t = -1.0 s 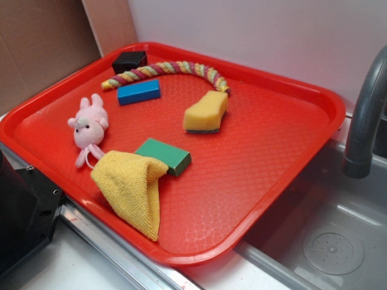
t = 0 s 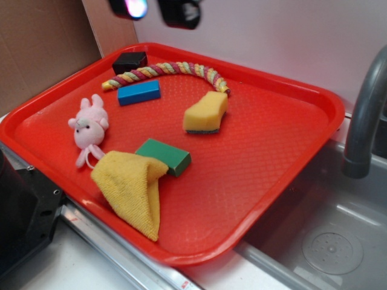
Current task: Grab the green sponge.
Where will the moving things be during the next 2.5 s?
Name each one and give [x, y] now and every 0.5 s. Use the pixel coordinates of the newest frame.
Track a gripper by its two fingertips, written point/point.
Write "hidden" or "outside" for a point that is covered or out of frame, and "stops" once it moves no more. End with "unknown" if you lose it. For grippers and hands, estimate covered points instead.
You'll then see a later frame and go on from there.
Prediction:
yellow sponge with green scouring pad: [206, 113] [206, 113] [206, 113] [201, 108] [184, 93] [95, 37]
robot's right gripper: [139, 26]/[181, 32] [179, 43]/[223, 54] [176, 95]/[218, 108] [189, 121]/[228, 134] [191, 120]/[218, 130] [98, 50]/[120, 55]

